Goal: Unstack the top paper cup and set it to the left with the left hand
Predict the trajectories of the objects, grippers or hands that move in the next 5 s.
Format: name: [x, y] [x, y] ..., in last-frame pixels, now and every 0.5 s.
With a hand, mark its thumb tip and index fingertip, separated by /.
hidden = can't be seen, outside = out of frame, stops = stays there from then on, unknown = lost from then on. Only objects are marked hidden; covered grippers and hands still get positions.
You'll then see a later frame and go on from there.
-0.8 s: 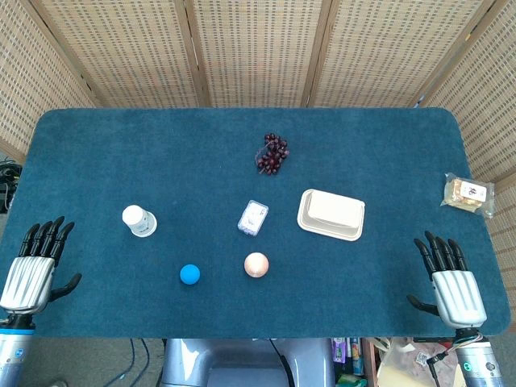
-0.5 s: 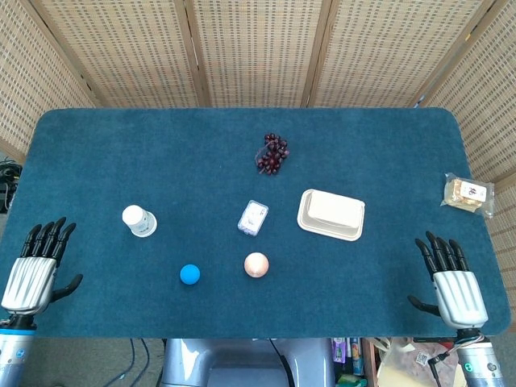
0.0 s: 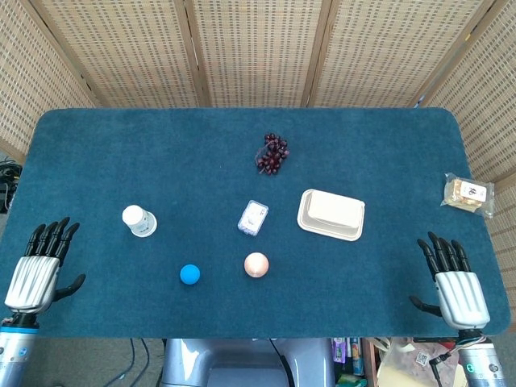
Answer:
white paper cup: [139, 220] [139, 220] [139, 220] [139, 220] [139, 220] [139, 220] [139, 220] [141, 219] [138, 210] [122, 200] [102, 206]
left robot hand: [84, 276]/[78, 224] [82, 258]/[80, 206] [91, 233]/[93, 195] [102, 223]/[106, 189] [122, 231]/[128, 198] [126, 232]/[133, 199] [127, 232]/[135, 199] [130, 229]/[137, 201] [129, 221]/[133, 195] [112, 212]/[115, 185] [93, 216]/[96, 190]

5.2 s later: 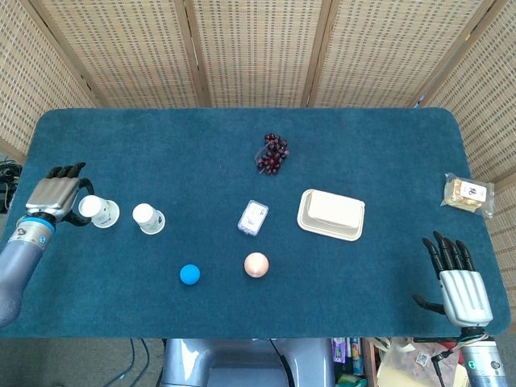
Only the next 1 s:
white paper cup: [98, 210] [107, 219] [110, 221]
left robot hand: [89, 219]/[92, 194] [99, 228]/[102, 204] [102, 225]/[104, 180]

